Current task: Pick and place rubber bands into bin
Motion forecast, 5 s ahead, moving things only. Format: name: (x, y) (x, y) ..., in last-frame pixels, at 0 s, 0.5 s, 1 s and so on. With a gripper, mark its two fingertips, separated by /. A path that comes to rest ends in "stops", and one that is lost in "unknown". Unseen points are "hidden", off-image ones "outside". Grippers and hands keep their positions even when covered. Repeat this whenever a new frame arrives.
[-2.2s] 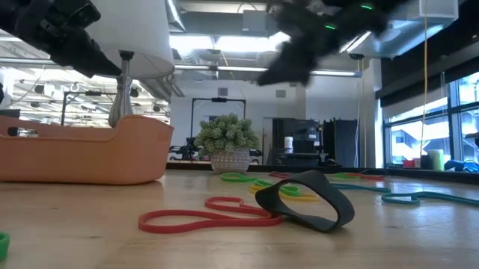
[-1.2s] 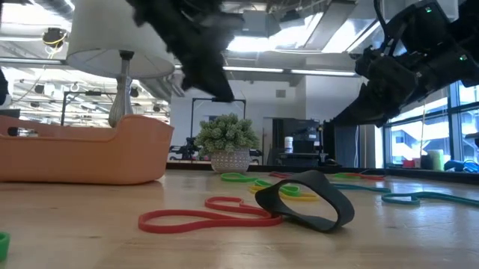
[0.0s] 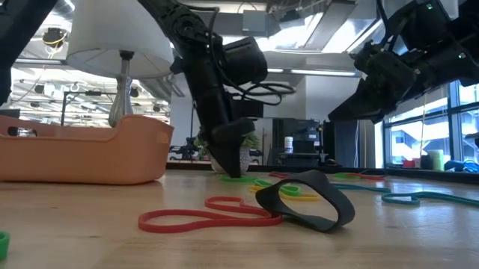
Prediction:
small green rubber band: (239, 179) (234, 166) (196, 90) hidden hidden hidden hidden hidden hidden hidden hidden
robot's left gripper: (233, 178)/(236, 180) (230, 176)/(230, 176) (189, 90)/(189, 89) (99, 127)/(99, 127) (76, 156)/(77, 156) (64, 155)/(67, 155) (107, 107)/(109, 105) (173, 61)/(173, 61) (192, 63)/(192, 63) (192, 69)/(192, 68) (192, 68)/(192, 68)
robot's right gripper: (328, 117)/(328, 117) (328, 117)/(328, 117) (329, 119)/(329, 119) (330, 120)/(330, 120) (328, 117)/(328, 117) (329, 118)/(329, 118) (329, 117)/(329, 118) (313, 102)/(313, 103) (286, 142)/(291, 144) (287, 180)/(293, 180) (292, 177)/(292, 177)

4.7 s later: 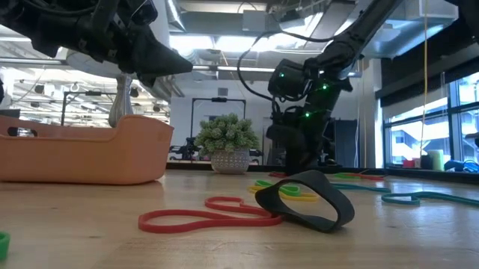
long red rubber band: (290, 176) (290, 167) (296, 133) (299, 124) (295, 116) (286, 107) (277, 98) (273, 96) (259, 94) (181, 82) (88, 105)
robot's left gripper: (192, 68)/(192, 68) (192, 67)/(192, 67) (192, 69)/(191, 68) (193, 70)/(193, 70) (197, 60)/(199, 53) (248, 50)/(256, 42) (273, 68)/(283, 59) (279, 64)/(282, 61) (272, 51)/(272, 51) (187, 27)/(187, 26) (110, 94)/(110, 94)
robot's right gripper: (289, 182)/(292, 182) (292, 153)/(292, 153) (297, 96)/(297, 96) (298, 81)/(298, 81) (323, 119)/(323, 119) (288, 71)/(288, 71) (283, 47)/(283, 47) (283, 47)/(283, 47) (292, 66)/(292, 70) (307, 93)/(307, 96) (307, 93)/(306, 96)

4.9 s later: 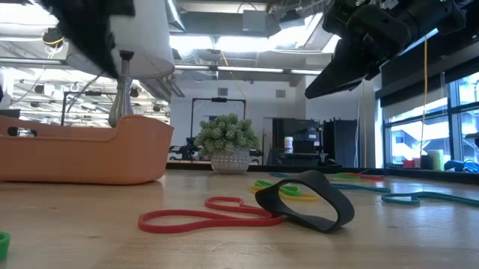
thick green rubber band: (2, 245) (2, 245) (2, 245) (2, 245) (2, 245) (2, 245) (2, 245) (2, 245) (3, 245) (4, 215) (25, 87)
robot's left gripper: (116, 80)/(116, 79) (90, 135)/(90, 135) (84, 159)/(82, 160) (94, 139)/(89, 140) (98, 85)/(97, 85) (70, 77)/(70, 77) (90, 103)/(88, 102) (25, 210)/outside (50, 212)/outside outside (53, 50)/(52, 50)
robot's right gripper: (307, 93)/(306, 96) (306, 93)/(305, 96) (305, 94)/(305, 97) (305, 95)/(305, 97) (309, 99)/(308, 101) (309, 99)/(308, 101) (310, 101)/(309, 103) (314, 106)/(314, 108) stops

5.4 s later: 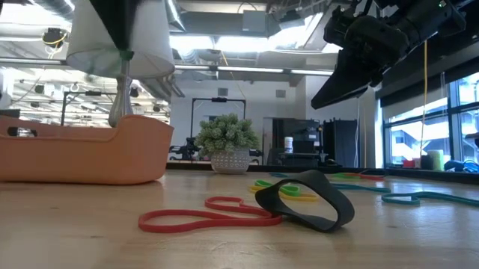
thick green rubber band: (109, 65) (109, 134) hidden hidden hidden hidden hidden hidden hidden hidden hidden
wide black rubber band: (376, 172) (376, 172) (376, 172) (376, 172) (376, 172) (376, 172) (376, 172) (376, 172) (378, 172) (370, 153) (363, 138)
thin orange-red rubber band: (364, 176) (364, 176) (364, 176) (364, 176) (364, 176) (364, 176) (364, 176) (364, 176) (364, 176) (359, 168) (355, 163)
robot's left gripper: (125, 54)/(125, 54) (117, 136)/(117, 136) (109, 151)/(109, 151) (130, 116)/(129, 114) (140, 88)/(140, 88) (171, 94)/(171, 94) (183, 93)/(183, 93) stops
robot's right gripper: (313, 104)/(313, 107) (316, 108)/(316, 111) (318, 111)/(317, 113) (316, 110)/(316, 112) (312, 108)/(312, 111) (331, 143)/(335, 144) (364, 155)/(375, 154) (367, 178)/(385, 177) (374, 179)/(375, 179) (362, 156)/(362, 156) (354, 136)/(354, 136)

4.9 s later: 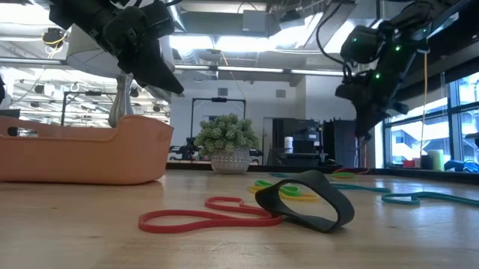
wide black rubber band: (363, 137) (362, 142) (362, 146) (366, 158) (372, 171) (366, 160) (356, 142) (317, 116) (250, 91) hidden hidden
thin orange-red rubber band: (355, 162) (354, 167) (353, 172) (352, 174) (352, 175) (350, 175) stops
robot's left gripper: (182, 91)/(182, 91) (182, 91)/(182, 91) (182, 91)/(182, 91) (182, 91)/(182, 91) (182, 91)/(182, 91) (184, 89)/(184, 89) (186, 86)/(186, 86) (186, 87)/(186, 87) (172, 65)/(171, 65) (144, 75)/(144, 74) (137, 75)/(137, 74)
robot's right gripper: (355, 137)/(355, 137) (352, 135)/(353, 135) (350, 134)/(352, 135) (352, 135)/(352, 135) (373, 166)/(380, 166) (383, 181)/(390, 181) (364, 159)/(364, 159) (321, 111)/(321, 112) (271, 89)/(271, 89) (176, 80)/(176, 80) (132, 134)/(132, 134)

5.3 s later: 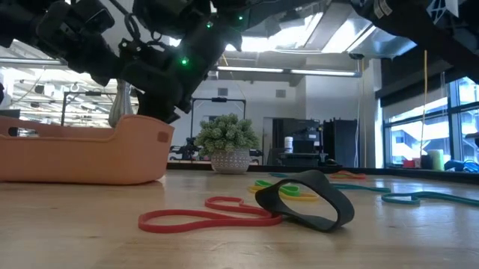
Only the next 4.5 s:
robot's right gripper: (131, 142)/(133, 142) (129, 121)/(134, 122) (133, 116)/(138, 117) (133, 119)/(140, 121) (145, 107)/(156, 110) (210, 100)/(213, 100) (315, 119)/(317, 122) (382, 131)/(381, 136) (358, 152)/(354, 155) (344, 194)/(341, 192)

